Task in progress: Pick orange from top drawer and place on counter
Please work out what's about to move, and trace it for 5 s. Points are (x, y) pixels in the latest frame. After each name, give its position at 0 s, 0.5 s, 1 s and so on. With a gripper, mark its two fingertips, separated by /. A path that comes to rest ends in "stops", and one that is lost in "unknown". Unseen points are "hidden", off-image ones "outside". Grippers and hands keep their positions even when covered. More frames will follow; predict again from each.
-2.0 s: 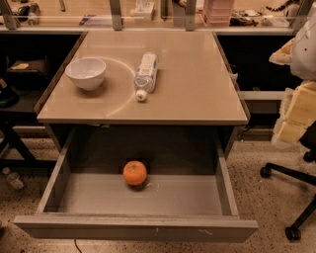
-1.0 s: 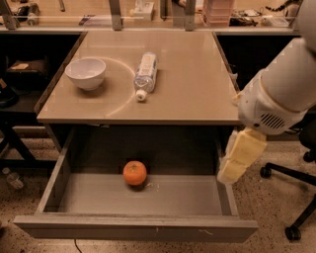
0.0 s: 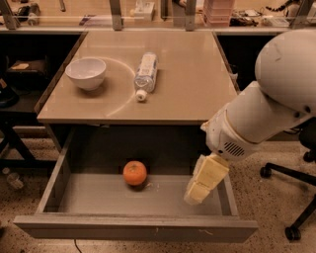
robot gripper: (191, 201)/(202, 127) (166, 206)/(184, 138) (155, 204)/(175, 139) (136, 204)/(161, 148) (130, 204)/(156, 150) (127, 203)/(154, 150) (119, 201)/(148, 151) (118, 198)/(147, 151) (118, 198)/(146, 153) (118, 196)/(145, 158) (122, 187)/(140, 167)

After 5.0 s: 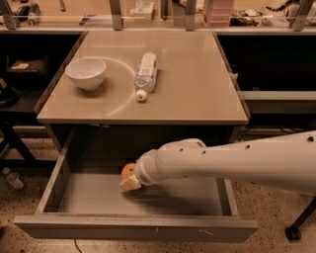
orange: (133, 175) (135, 173) (142, 168) (162, 150) (182, 132) (198, 115) (204, 99) (199, 91) (194, 90) (190, 89) (189, 88)
robot gripper: (122, 187)/(140, 167) (124, 185)/(142, 165) (130, 179)/(149, 159) (149, 160)/(170, 140) (168, 141)/(190, 121) (183, 123)/(206, 103) (191, 105)/(211, 87) (186, 97)/(205, 81) (182, 96)/(201, 80) (178, 94)/(197, 79) (175, 95)/(197, 74)

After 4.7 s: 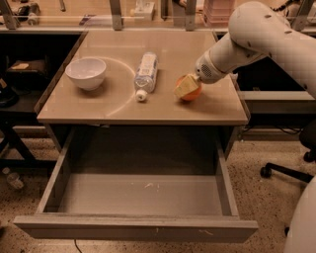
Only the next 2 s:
robot gripper: (177, 94)/(196, 79) (174, 96)/(197, 72) (172, 97)/(199, 66) (171, 96)/(201, 60) (173, 89)/(202, 51)

